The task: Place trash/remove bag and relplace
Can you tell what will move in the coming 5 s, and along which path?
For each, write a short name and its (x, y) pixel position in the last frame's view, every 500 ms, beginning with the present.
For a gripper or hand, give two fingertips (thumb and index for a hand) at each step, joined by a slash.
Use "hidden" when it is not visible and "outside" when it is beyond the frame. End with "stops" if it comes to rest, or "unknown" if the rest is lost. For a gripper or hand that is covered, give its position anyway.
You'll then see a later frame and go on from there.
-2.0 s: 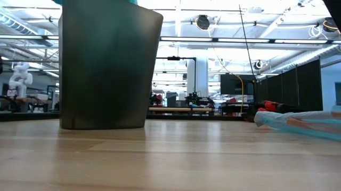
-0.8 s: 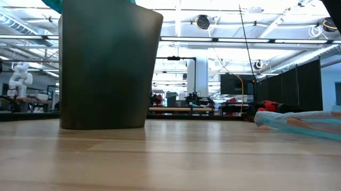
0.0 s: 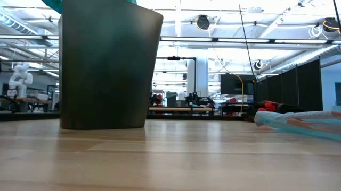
dark translucent trash bin: (108, 62) (108, 62) (108, 62) (108, 62) (105, 63) (143, 68) (160, 70) (168, 72) stops
filled teal drawstring bag: (97, 47) (97, 47) (101, 47) (100, 47) (100, 48) (135, 56) (153, 58) (159, 59) (162, 60) stops
robot's left gripper: outside outside outside outside outside outside outside outside (116, 0)/(116, 0) (117, 35)/(117, 35) (134, 29)/(134, 29)
robot's right gripper: outside outside outside (156, 6)/(163, 19) (149, 37)/(151, 39) (174, 45)/(175, 45) (190, 49)/(191, 49) (194, 42)/(195, 42) (195, 33)/(196, 33) outside outside

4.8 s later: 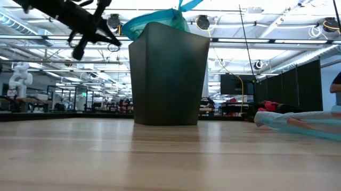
filled teal drawstring bag: (163, 61) (167, 59) (169, 54) (172, 50) (173, 54) stops
robot's left gripper: (122, 39)/(122, 39) (144, 12)/(144, 12) outside outside outside outside outside outside outside outside outside

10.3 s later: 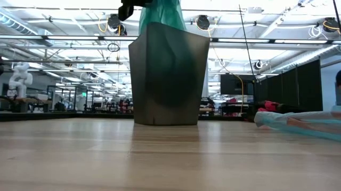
filled teal drawstring bag: (167, 46) (167, 46) (169, 47) (171, 48) (170, 50) (170, 51) (170, 51) (171, 46) (171, 46) (167, 52) (166, 53)
pale blue plastic bag: hidden hidden hidden (333, 95) (315, 101) (310, 101) (314, 96) (331, 97) hidden hidden hidden
gloved hand on the left: outside outside outside (327, 85)/(328, 88) (306, 88)/(306, 91) (304, 86)/(303, 89) (307, 85)/(307, 89) (333, 74)/(334, 78) outside outside outside
gloved hand on the right: outside outside outside outside (318, 85)/(319, 88) (309, 83)/(310, 86) (313, 75)/(314, 78) outside outside outside outside
robot's left gripper: (156, 3)/(156, 3) (155, 7)/(155, 7) (157, 0)/(157, 0) outside (158, 3)/outside (165, 24)/(167, 20) (159, 28)/(159, 28) outside outside outside outside

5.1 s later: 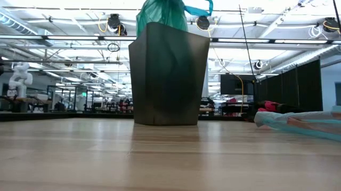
filled teal drawstring bag: (166, 53) (166, 50) (166, 51) (166, 52) (166, 53) (167, 52) (165, 45) (159, 23) (136, 4) (117, 14) (118, 17)

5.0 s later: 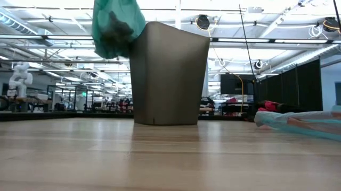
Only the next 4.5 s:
filled teal drawstring bag: (118, 17) (115, 14) (111, 13) (98, 19) (95, 42) (136, 69) (95, 74) (79, 77) stops
robot's left gripper: outside outside outside outside outside outside outside outside (107, 19)/(107, 19) (109, 26)/(112, 24)

